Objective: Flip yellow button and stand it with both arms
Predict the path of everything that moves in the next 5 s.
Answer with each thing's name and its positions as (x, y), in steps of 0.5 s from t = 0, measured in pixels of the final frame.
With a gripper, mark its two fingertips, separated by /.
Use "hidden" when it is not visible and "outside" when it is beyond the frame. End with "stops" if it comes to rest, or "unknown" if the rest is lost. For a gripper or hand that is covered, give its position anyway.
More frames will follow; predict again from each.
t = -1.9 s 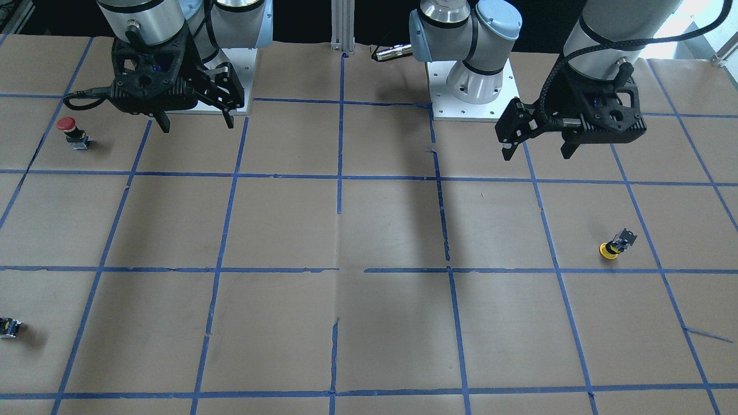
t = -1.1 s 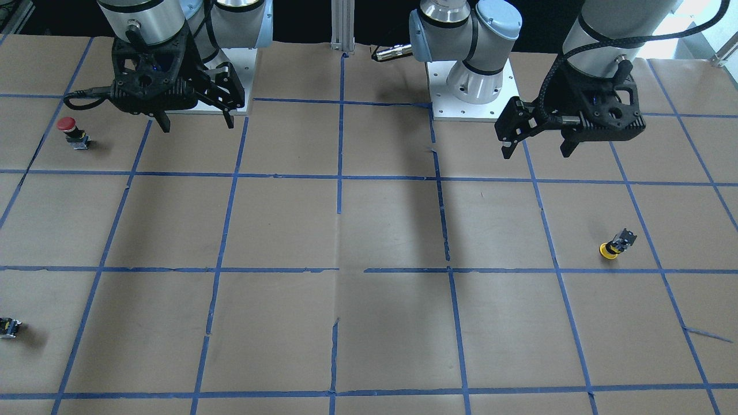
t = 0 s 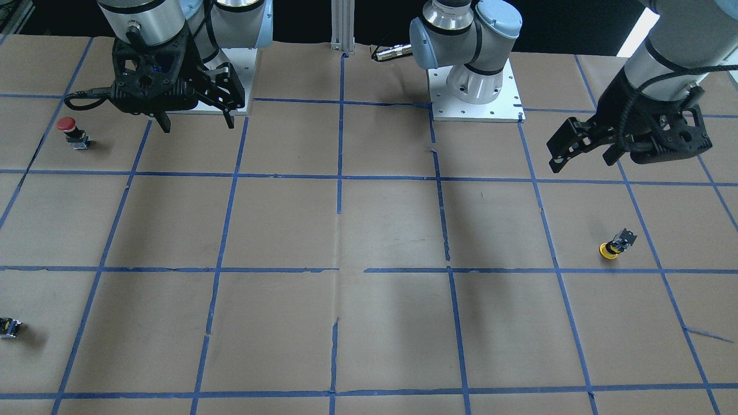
yellow push button: (617, 244) (617, 244) (617, 244) (617, 244) (617, 244) (617, 244) (617, 244) (616, 244) (611, 240) (607, 236) (567, 225)
robot's left gripper: (604, 163)/(555, 170) (652, 190)/(607, 198) (667, 212)/(622, 214) (658, 226)/(622, 228) (639, 231)/(604, 232) (637, 236)/(599, 229) (647, 242)/(607, 227) (644, 250)/(608, 228) (634, 251)/(608, 232) (625, 240)/(613, 230) (589, 231)/(577, 220)

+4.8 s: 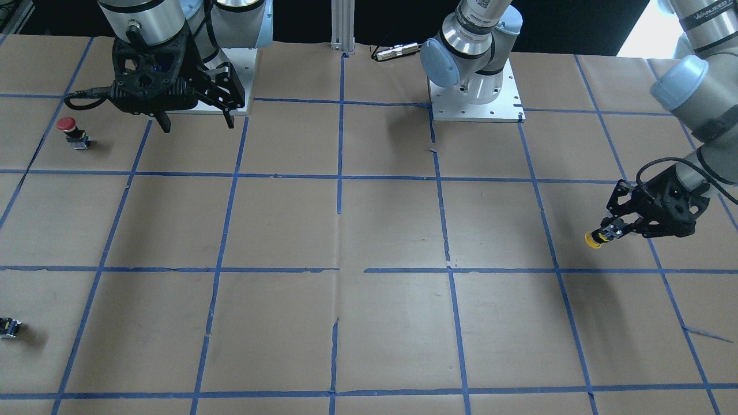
yellow push button: (604, 234) (522, 215) (442, 194) (388, 161) (356, 144) (342, 134) (335, 128) (331, 124) (326, 121) stops
robot's left gripper: (613, 234)/(601, 225) (543, 226)/(533, 215) (451, 192)/(447, 177) (389, 155)/(387, 138) (362, 143)/(360, 125) (351, 135)/(349, 117) (340, 128)/(337, 109) (335, 124)/(332, 105) stops
robot's right gripper: (230, 125)/(172, 129) (230, 125)/(172, 129) (230, 125)/(173, 129) (219, 127)/(160, 131) (145, 125)/(93, 132) (82, 97)/(73, 111) (128, 75)/(142, 100) (190, 85)/(203, 119) (262, 95)/(265, 125) (293, 100)/(292, 127) (313, 95)/(310, 126)

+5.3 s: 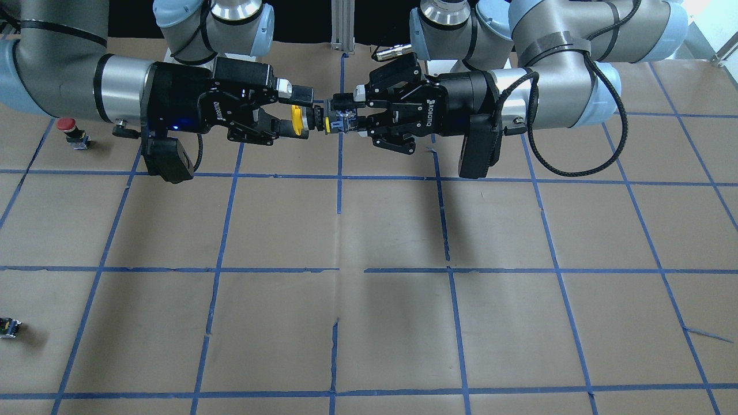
yellow push button: (325, 119) (325, 116) (325, 114) (296, 123) (243, 140) (190, 158) (123, 175) (90, 186) (70, 194) (51, 203) (45, 205)
robot's left gripper: (334, 123)/(331, 103) (334, 121)/(331, 101) (336, 125)/(332, 98) (351, 142)/(344, 87) (385, 174)/(367, 135) (458, 221)/(423, 209) (512, 194)/(466, 192) (552, 147)/(502, 148) (550, 146)/(499, 145) stops
robot's right gripper: (314, 98)/(310, 128) (318, 107)/(315, 123) (317, 107)/(315, 123) (316, 110)/(311, 126) (284, 127)/(271, 141) (200, 150)/(183, 163) (125, 171)/(109, 186) (75, 178)/(62, 193) (60, 191)/(47, 206) (55, 196)/(43, 211) (47, 198)/(33, 211)

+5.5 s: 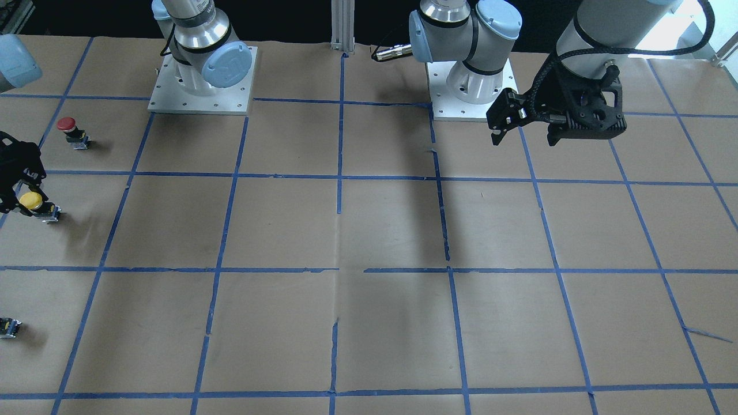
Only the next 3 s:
robot's right gripper: (44, 201)/(30, 214) (47, 204)/(33, 217) (50, 192)/(18, 221) (16, 167)/outside (3, 142)/outside (118, 145)/(55, 161) (215, 142)/(158, 143)

